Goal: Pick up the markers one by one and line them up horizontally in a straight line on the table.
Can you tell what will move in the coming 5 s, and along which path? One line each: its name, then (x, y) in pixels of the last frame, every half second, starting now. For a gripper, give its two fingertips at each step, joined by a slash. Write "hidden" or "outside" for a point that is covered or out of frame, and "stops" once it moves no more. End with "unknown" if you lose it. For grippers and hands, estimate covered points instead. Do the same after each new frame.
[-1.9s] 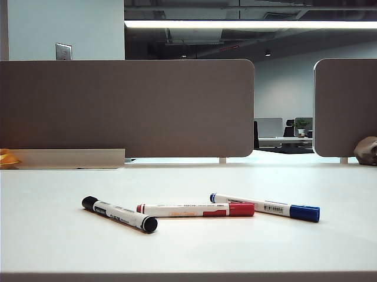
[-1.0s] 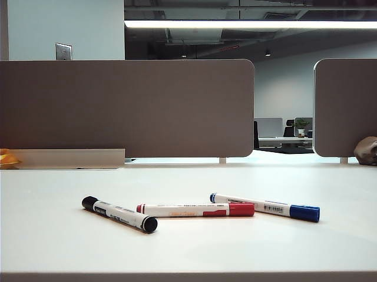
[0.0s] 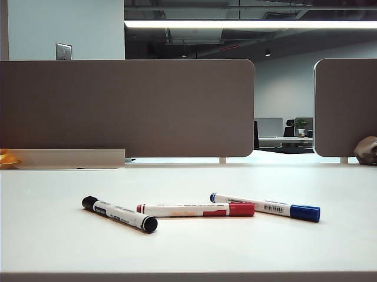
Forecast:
blue-capped marker: (265, 207) (265, 207) (265, 207) (265, 207) (265, 207) (265, 207) (265, 207) (270, 207) (297, 207) (320, 207) (327, 208)
robot's left gripper: outside outside (11, 12)/(11, 11) (49, 102)/(49, 102) (62, 138)/(62, 138) (63, 141)/(63, 142) (66, 150)/(67, 150) (86, 139)/(86, 139) (89, 130)/(89, 130) stops
robot's right gripper: outside outside (324, 34)/(325, 34) (270, 135)/(271, 135) (277, 168)/(279, 168) (285, 183)/(291, 184) (294, 208)/(301, 209) (300, 214)/(304, 214) (343, 214)/(343, 212) (376, 211)/(372, 208) (376, 210)/(371, 207)

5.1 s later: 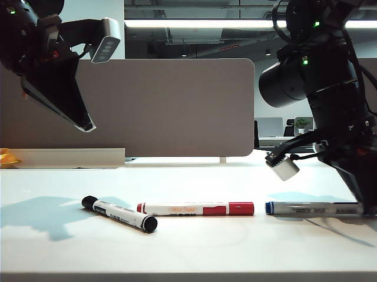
blue-capped marker: (328, 209) (318, 209) stops
robot's left gripper: (89, 128)/(89, 128) (87, 130)/(87, 129) (87, 130)/(87, 129) (87, 130)/(87, 129) (85, 131)/(85, 131) (80, 114)/(80, 113) (43, 99)/(40, 98) (57, 103)/(46, 104) (79, 150)/(71, 154) (119, 132)/(129, 129) (146, 112)/(158, 102)
robot's right gripper: (372, 211)/(367, 209) (362, 215)/(356, 212) (368, 216)/(358, 211) (368, 218)/(349, 210) (352, 197)/(336, 187) (254, 86)/(258, 81) (145, 57)/(156, 64) outside/(143, 9) (173, 31)/(186, 45) (200, 40)/(211, 49) (209, 35)/(220, 45)

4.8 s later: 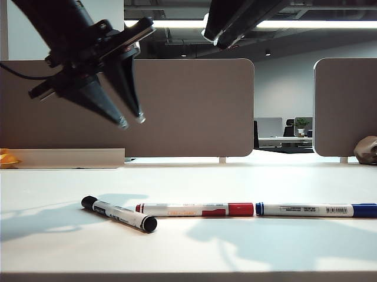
black-capped marker: (120, 214) (120, 214) (120, 214) (120, 214) (120, 214) (124, 213) (128, 212) (125, 213) (108, 214) (93, 213) (87, 209)
robot's left gripper: (128, 125)/(142, 117) (140, 126)/(151, 116) (97, 158)/(111, 150) (110, 190)/(125, 182) (101, 194)/(116, 186) (103, 211)/(118, 202) (112, 217)/(126, 208) (113, 216)/(121, 212) (95, 218)/(101, 215) (83, 216)/(88, 212) (73, 213)/(79, 210)
robot's right gripper: (209, 38)/(220, 48) (212, 25)/(223, 36) (214, 18)/(225, 29) (214, 18)/(225, 29) (217, 14)/(226, 29) (219, 15)/(228, 30) (225, 17)/(234, 32) (226, 17)/(234, 32) (226, 17)/(234, 32) (231, 19)/(240, 34) (233, 19)/(241, 35)

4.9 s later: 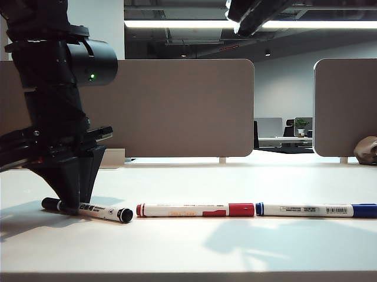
black-capped marker: (87, 210) (84, 206) (82, 205) (85, 206) (80, 208) (80, 207) (82, 207) (82, 207) (83, 208) (84, 208) (87, 207)
robot's left gripper: (75, 213)/(80, 210) (67, 210)/(71, 208) (77, 206)/(80, 203) (77, 210)/(81, 207) (70, 212)/(74, 209) (70, 210)/(74, 208) (74, 209)/(78, 205) (72, 210)/(80, 204) (73, 211)/(80, 205) (75, 210)/(81, 206) (79, 205)/(87, 199)

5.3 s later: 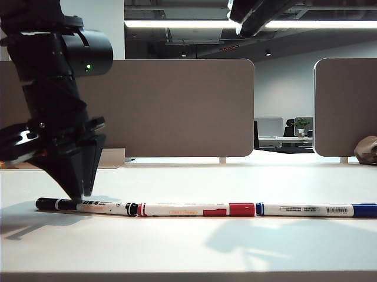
robot's left gripper: (79, 203)/(87, 197) (85, 173)/(87, 172) (116, 95)/(116, 95) outside outside outside outside (17, 76)/(18, 76) (15, 115)/(15, 115) (8, 126)/(8, 126) (2, 146)/(3, 146)
robot's right gripper: (235, 20)/(243, 36) (236, 24)/(240, 31) (225, 22)/(226, 23) outside outside outside outside (321, 21)/(321, 22) (319, 66)/(320, 66) (322, 100)/(323, 101) (334, 147)/(335, 146)

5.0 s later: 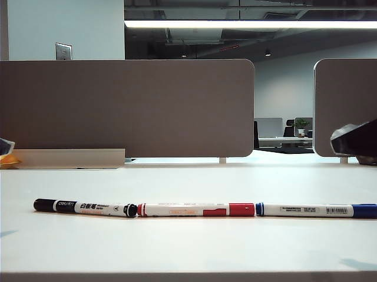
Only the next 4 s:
robot's left gripper: (2, 146)/(3, 146) (2, 146)/(3, 146) outside outside outside outside outside outside unknown
robot's right gripper: (334, 147)/(335, 146) (334, 147)/(334, 146) (348, 110)/(349, 110) outside outside outside outside outside unknown

